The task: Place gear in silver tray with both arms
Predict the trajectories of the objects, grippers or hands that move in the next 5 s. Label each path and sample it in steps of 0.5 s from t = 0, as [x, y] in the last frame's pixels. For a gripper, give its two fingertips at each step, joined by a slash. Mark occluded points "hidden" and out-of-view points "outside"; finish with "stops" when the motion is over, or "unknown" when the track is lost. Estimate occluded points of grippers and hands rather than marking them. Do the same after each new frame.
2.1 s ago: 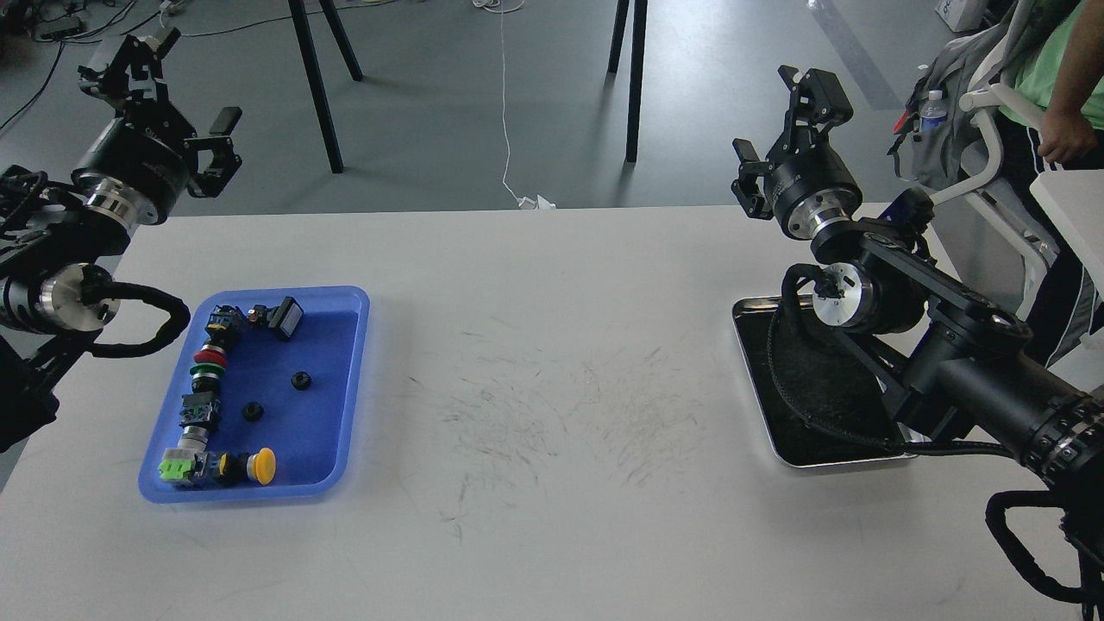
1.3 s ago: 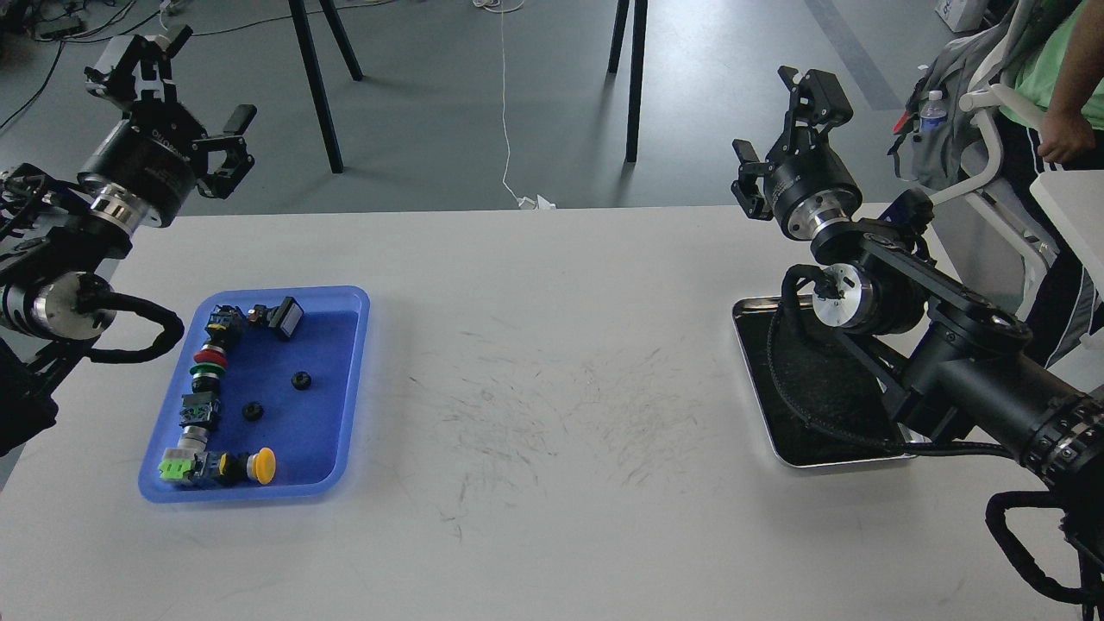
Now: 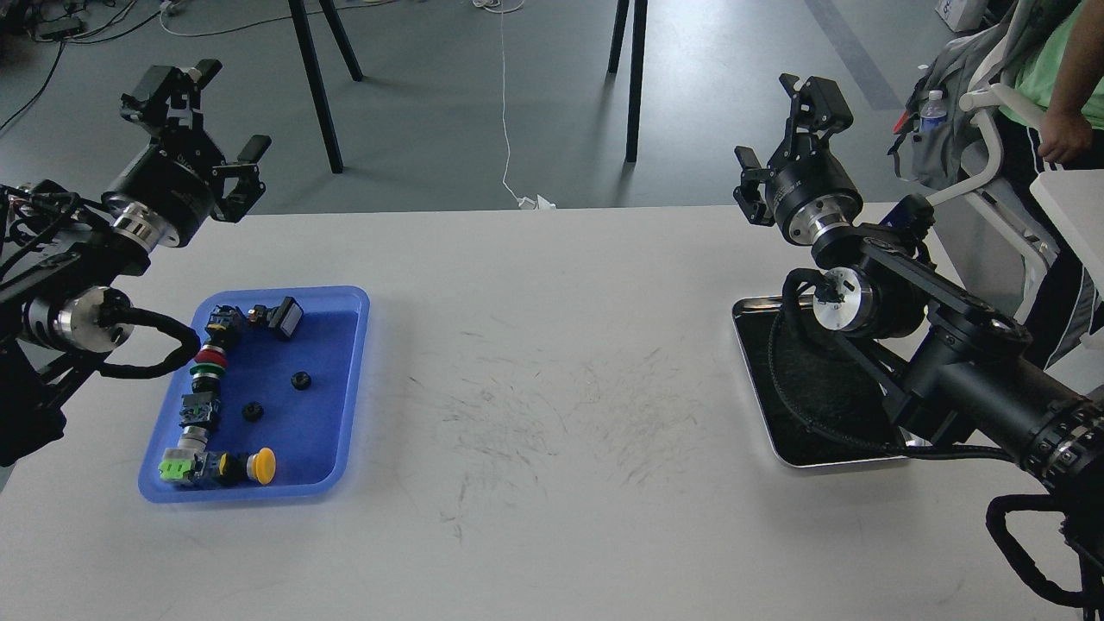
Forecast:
robot's left gripper: [211, 67]/[261, 136] [208, 63]/[258, 132] [214, 70]/[253, 143] [150, 36]/[199, 111] [209, 98]/[248, 169] [262, 157]/[257, 216] [247, 144]/[233, 194] [328, 270]/[285, 266] [322, 325]/[278, 301] [337, 384]/[301, 354] [338, 376]/[304, 349]

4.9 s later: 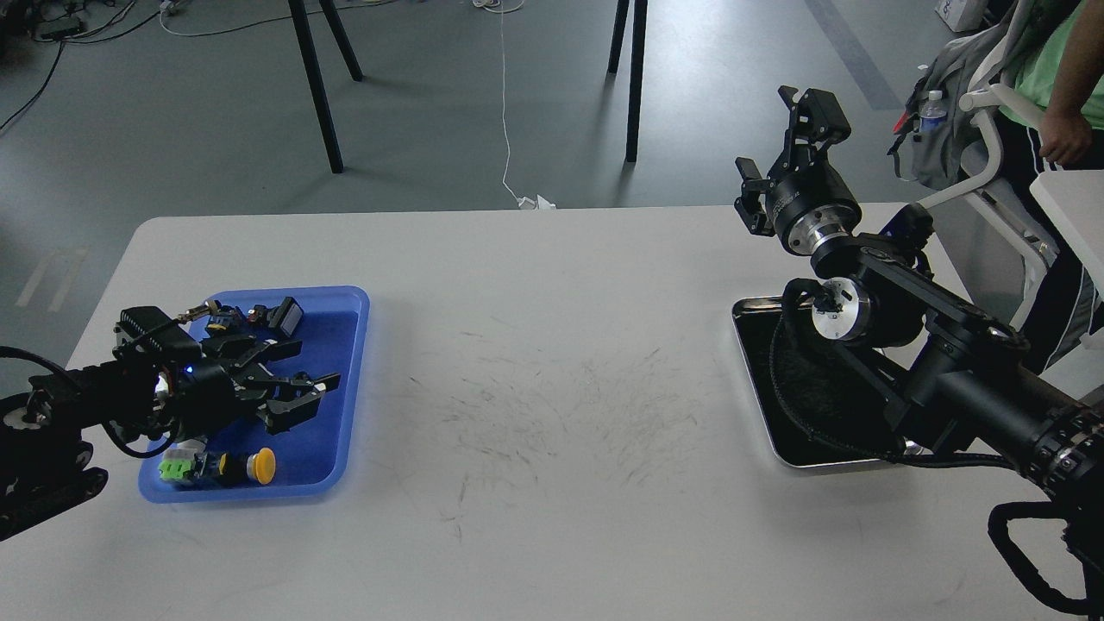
small black gear: [300, 379] [300, 379] [300, 379] [300, 379] [304, 375] [305, 314] [414, 265] [603, 354] [639, 398] [624, 392] [623, 395]
robot's left gripper: [337, 378]/[303, 349] [326, 382]/[291, 356] [320, 390]/[292, 369] [320, 383]/[302, 369] [317, 382]/[307, 374] [289, 335]/[281, 331] [427, 268]/[420, 262] [612, 361]/[607, 352] [647, 406]/[642, 396] [635, 404]/[625, 387] [642, 408]/[624, 376]
robot's right gripper: [787, 91]/[746, 156] [787, 92]/[746, 156] [785, 93]/[745, 158] [786, 93]/[746, 158] [787, 93]/[746, 157] [785, 94]/[745, 158] [786, 81]/[746, 146] [808, 57]/[766, 125] [804, 62]/[764, 130] [799, 67]/[761, 134] [770, 75]/[741, 143]

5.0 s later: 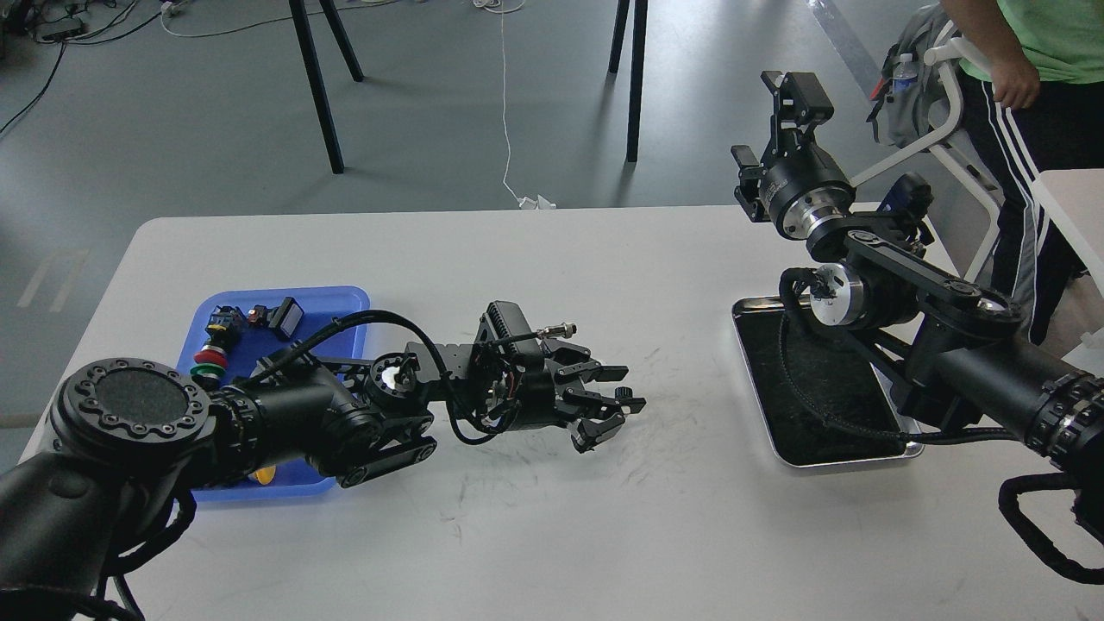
robot's left gripper: [642, 409]/[623, 377] [594, 293]/[562, 264] [484, 177]/[434, 170] [329, 75]/[305, 119] [279, 38]/[294, 104] [251, 38]/[290, 108] [266, 50]/[303, 119] [259, 50]/[297, 120] stops
robot's right gripper: [772, 76]/[742, 143] [748, 75]/[728, 143] [713, 68]/[708, 134] [626, 96]/[651, 145] [592, 211]/[639, 211] [609, 276]/[652, 236] [608, 370]/[630, 311] [596, 403]/[613, 343] [614, 416]/[630, 360] [615, 413]/[628, 370] [618, 408]/[628, 376]

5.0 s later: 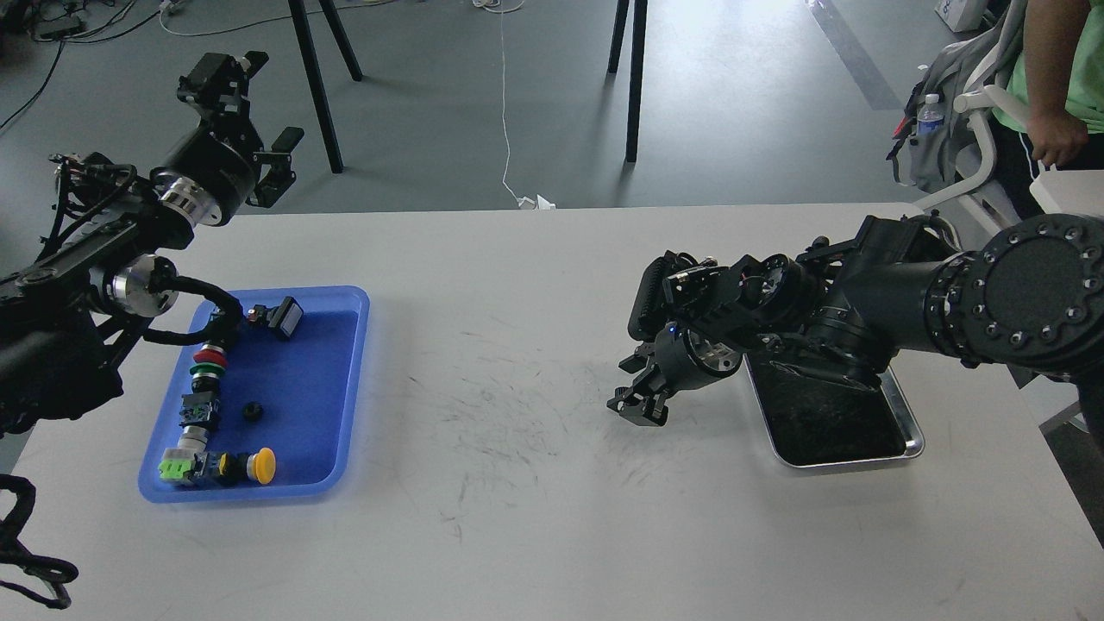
small black gear: [623, 395] [623, 393] [621, 386] [677, 323] [733, 260] [777, 262] [804, 290] [833, 322] [846, 325] [834, 339] [823, 373]
robot's left gripper: [258, 60]/[295, 128] [258, 64]/[295, 132] [258, 64]/[295, 133] [259, 68]/[295, 136] [299, 83]/[331, 151] [327, 83]/[359, 152] stops
robot's right gripper: [618, 407]/[628, 376] [621, 406]/[628, 383] [623, 395]/[623, 394] [615, 357]/[615, 356] [718, 258]/[719, 257] [778, 262]/[780, 261] [800, 284]/[803, 284] [832, 321]/[835, 322] [852, 324]/[856, 327] [827, 322]/[844, 330] [820, 316]/[844, 329]

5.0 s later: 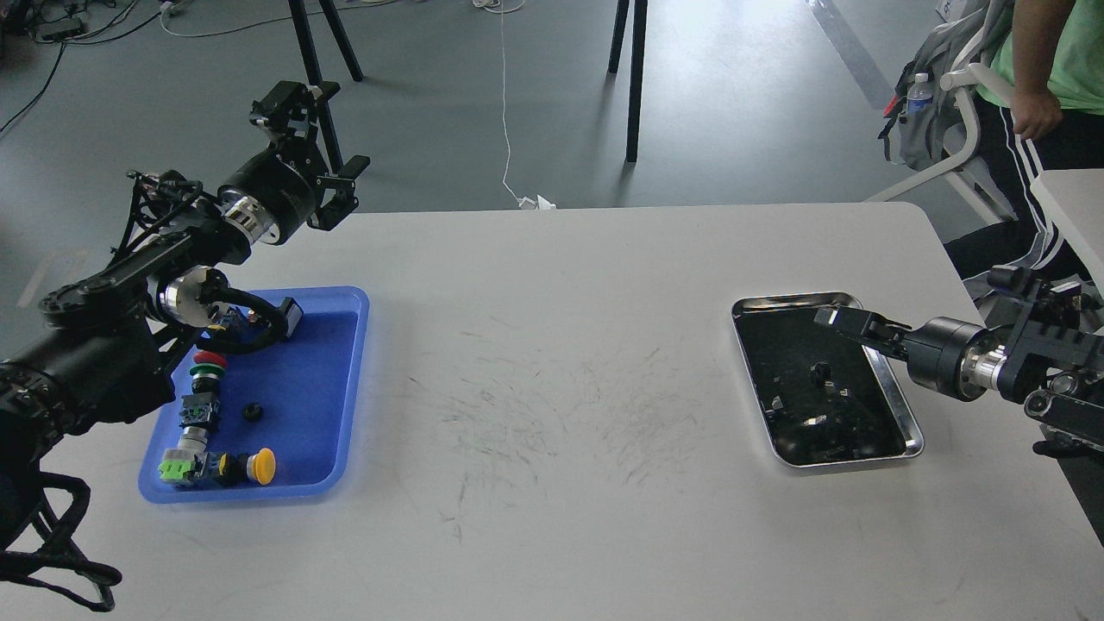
robot's left gripper: [331, 89]/[362, 156] [301, 86]/[345, 152] [275, 105]/[323, 166] [256, 120]/[289, 185] [249, 145]/[249, 207] [234, 190]/[218, 240] [294, 277]/[248, 278] [269, 354]/[224, 338] [284, 391]/[239, 377] [288, 404]/[244, 390] [284, 408]/[240, 394]
robot's right gripper: [820, 317]/[844, 330] [811, 268]/[842, 289] [816, 196]/[835, 235] [809, 172]/[822, 216] [793, 170]/[805, 215] [779, 171]/[790, 215] [780, 164]/[791, 210] [780, 163]/[790, 209] [779, 158]/[789, 204] [802, 139]/[805, 190] [808, 137]/[809, 189]

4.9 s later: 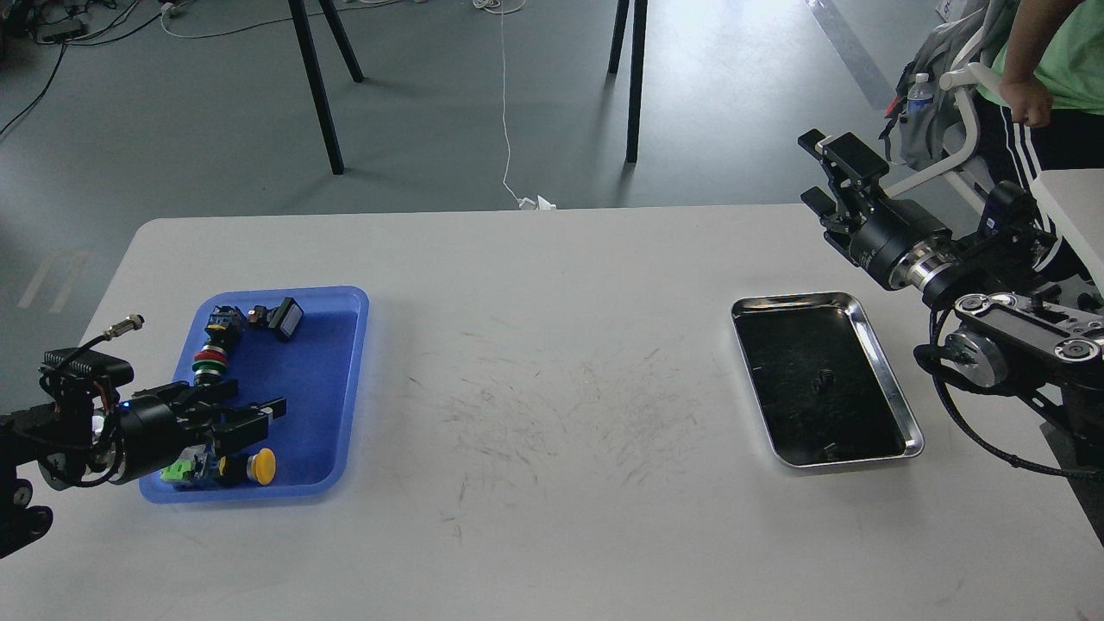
robot's left gripper: [283, 408]/[240, 394] [290, 412]/[247, 396] [290, 412]/[247, 394] [281, 412]/[238, 394] [292, 413]/[251, 394] [287, 417]/[247, 397] [292, 421]/[254, 402] [293, 416]/[262, 400] stops

